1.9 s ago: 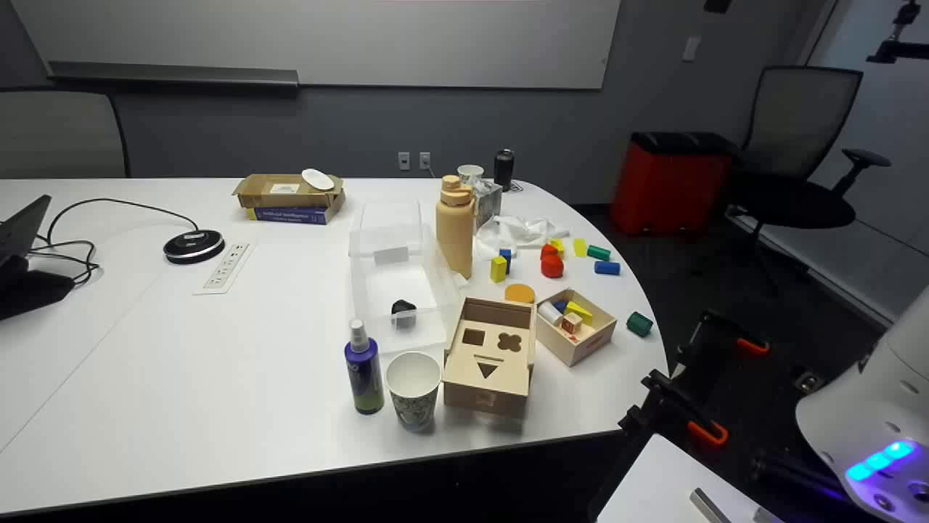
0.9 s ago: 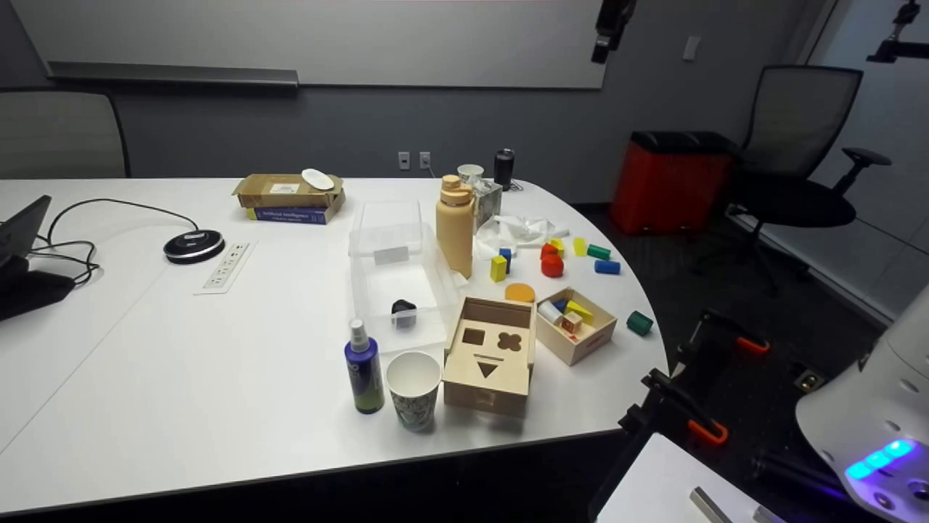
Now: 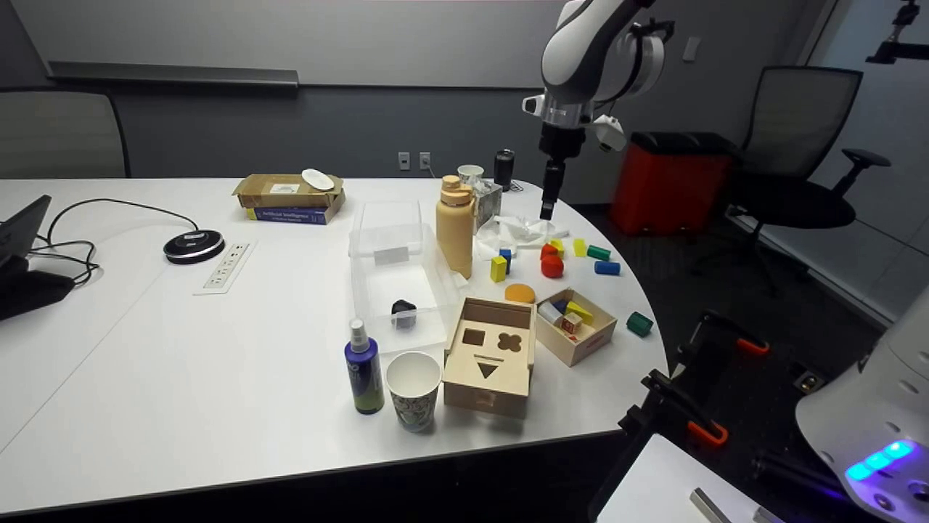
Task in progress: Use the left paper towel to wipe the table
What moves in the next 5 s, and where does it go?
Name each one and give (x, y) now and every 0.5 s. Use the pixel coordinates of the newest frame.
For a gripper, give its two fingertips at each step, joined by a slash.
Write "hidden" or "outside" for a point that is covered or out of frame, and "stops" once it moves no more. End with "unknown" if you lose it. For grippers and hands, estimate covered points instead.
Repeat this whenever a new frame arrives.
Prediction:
white paper towel: (472, 289) (472, 289) (472, 289) (472, 289) (473, 290) (473, 286) (472, 282) (477, 271) (522, 235) (598, 218) (598, 245)
gripper: (548, 199)/(546, 217) (526, 261)/(525, 281) (495, 285)/(493, 306) (484, 295)/(481, 315) (479, 313)/(477, 326) (484, 313)/(484, 314) (479, 298)/(478, 299) (478, 254)/(478, 255) (533, 209)/(532, 210) (613, 192)/(611, 193) (622, 224)/(620, 225)

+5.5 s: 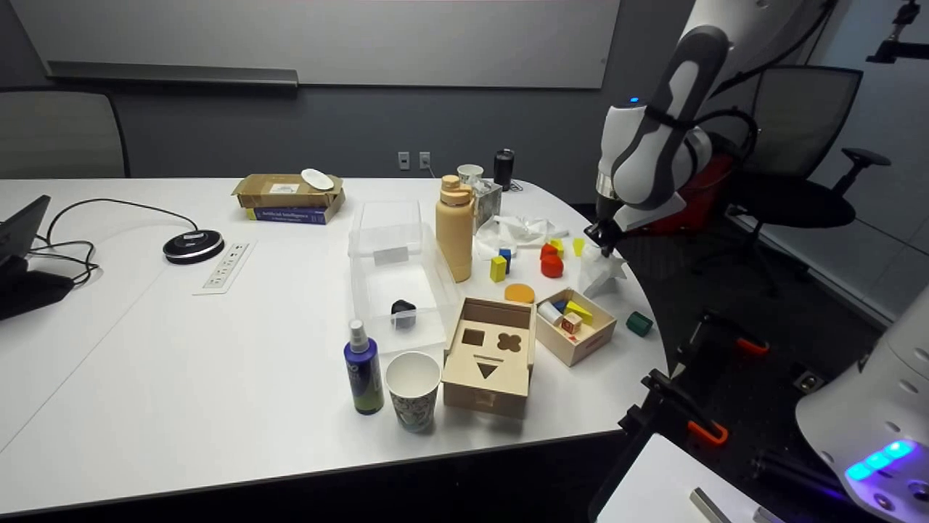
white paper towel: (598, 270) (593, 278) (604, 289) (615, 287) (594, 280) (587, 289) (602, 286) (604, 277) (585, 281) (596, 292) (594, 286)
gripper: (609, 252)/(607, 253) (587, 265)/(585, 266) (590, 283)/(588, 284) (617, 269)/(616, 270) (586, 270)/(585, 271) (571, 286)/(570, 286) (604, 283)/(602, 283) (600, 265)/(598, 266) (567, 266)/(565, 266) (582, 286)/(580, 286) (609, 276)/(607, 276)

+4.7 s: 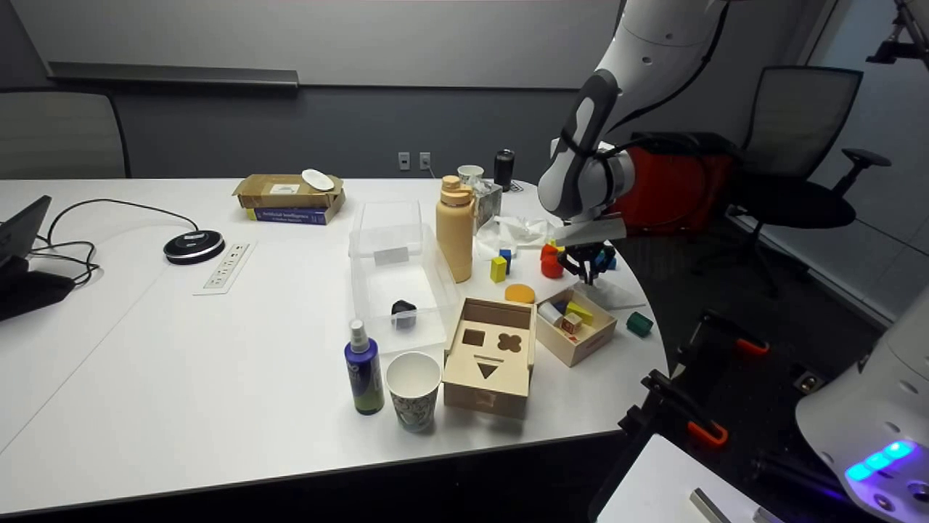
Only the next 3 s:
white paper towel: (602, 295) (590, 282) (575, 262) (542, 202) (525, 198) (516, 205) (512, 218)
gripper: (591, 285)/(589, 286) (609, 271)/(607, 271) (581, 241)/(578, 241) (553, 177)/(551, 177) (536, 175)/(534, 175) (523, 184)/(521, 184) (527, 183)/(509, 180)

